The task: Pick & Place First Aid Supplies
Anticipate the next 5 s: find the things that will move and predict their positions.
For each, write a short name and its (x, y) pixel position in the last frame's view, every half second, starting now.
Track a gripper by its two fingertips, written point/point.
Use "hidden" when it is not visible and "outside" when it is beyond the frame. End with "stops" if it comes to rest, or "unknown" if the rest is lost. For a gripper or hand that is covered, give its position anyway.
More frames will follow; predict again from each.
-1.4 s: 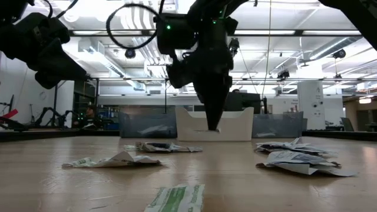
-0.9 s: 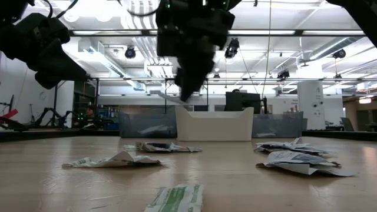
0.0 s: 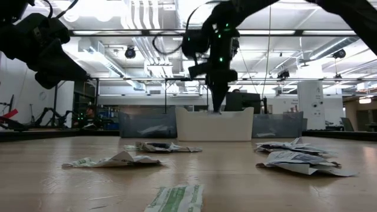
small flat white packet: (278, 144) (278, 144) (278, 144) (278, 144) (278, 144) (278, 144) (279, 143) (286, 142) (301, 139) (278, 119) (214, 68)
robot's right gripper: (215, 110)/(215, 110) (220, 124)/(220, 124) (223, 119)/(222, 119) (259, 70)/(260, 74) (260, 92)/(262, 96) (265, 129)/(268, 131) (268, 146)/(270, 146) (287, 152)/(287, 152) (294, 142)/(294, 142) (280, 124)/(280, 124) (196, 56)/(196, 56)

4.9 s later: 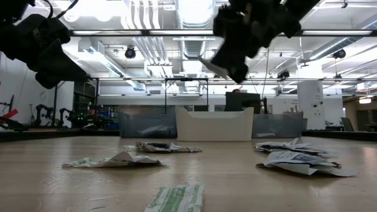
white gauze packet: (296, 145) (296, 145) (296, 145) (296, 145) (296, 145) (296, 145) (296, 145) (296, 145) (296, 145) (297, 144) (304, 143)
small printed white packet: (307, 148) (307, 148) (307, 148) (307, 148) (307, 148) (307, 148) (307, 148) (307, 148) (307, 148) (309, 147) (317, 147)
robot's left gripper: (85, 83)/(84, 79) (85, 83)/(84, 79) (85, 83)/(84, 79) (85, 83)/(84, 79) (85, 83)/(84, 79) (84, 83)/(84, 80) (84, 84)/(83, 81) (84, 84)/(83, 81) (84, 84)/(83, 81) (84, 88)/(83, 86) (83, 95)/(82, 93)
robot's right gripper: (208, 69)/(208, 69) (203, 69)/(203, 69) (211, 99)/(211, 99) (212, 119)/(212, 119) (215, 117)/(214, 117) (248, 86)/(248, 90) (264, 118)/(262, 119) (270, 145)/(267, 145) (265, 135)/(262, 136) (263, 148)/(260, 148) (271, 154)/(271, 154)

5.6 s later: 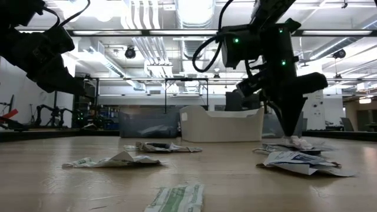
small printed white packet: (293, 142) (289, 144) (289, 144) (289, 144) (295, 144) (306, 141) (261, 105) (223, 80) (214, 101) hidden hidden
white gauze packet: (309, 146) (310, 147) (310, 147) (310, 147) (312, 145) (316, 144) (319, 146) stops
robot's right gripper: (288, 136)/(288, 136) (288, 122)/(288, 122) (284, 105)/(284, 105) (287, 133)/(283, 133) (292, 148)/(288, 146) (303, 150)/(303, 150) (282, 121)/(282, 121) (213, 72)/(213, 72) (212, 93)/(212, 93) (221, 119)/(221, 119) (219, 120)/(223, 119)

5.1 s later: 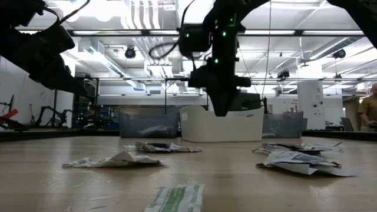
white gauze packet: (321, 147) (321, 147) (321, 147) (321, 147) (321, 147) (321, 147) (321, 147) (321, 147) (321, 147) (321, 146) (315, 141)
robot's right gripper: (218, 117)/(222, 116) (206, 93)/(207, 94) (193, 109)/(193, 109) (194, 110)/(194, 110) (188, 107)/(188, 107) (274, 76)/(274, 76) (313, 101)/(313, 101) (326, 122)/(324, 123) (307, 134)/(305, 133) (311, 145)/(309, 143) (319, 153)/(319, 152)

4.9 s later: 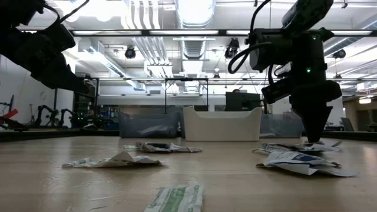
white gauze packet: (320, 145) (292, 124) (263, 102) (240, 85) hidden hidden hidden hidden hidden hidden hidden
robot's right gripper: (319, 153)/(319, 153) (308, 147)/(308, 147) (284, 143)/(284, 143) (213, 87)/(213, 87) (219, 84)/(219, 84) (223, 107)/(223, 107) (226, 122)/(226, 122) (223, 121)/(224, 121) (224, 104)/(228, 104) (259, 72)/(261, 74) (313, 107)/(315, 107)

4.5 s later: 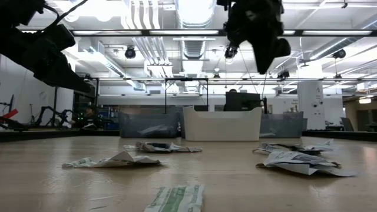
small printed white packet: (319, 146) (318, 146) (318, 146) (319, 143) (322, 135) (301, 118) (211, 75) (227, 69) hidden hidden hidden
robot's right gripper: (259, 72)/(261, 74) (313, 107)/(315, 107) (325, 129)/(329, 128) (325, 151)/(331, 149) (326, 149)/(328, 148) (313, 121)/(313, 121) (210, 74)/(210, 74) (213, 94)/(214, 94) (221, 114)/(221, 114) (213, 124)/(214, 124) (212, 124)/(215, 124)

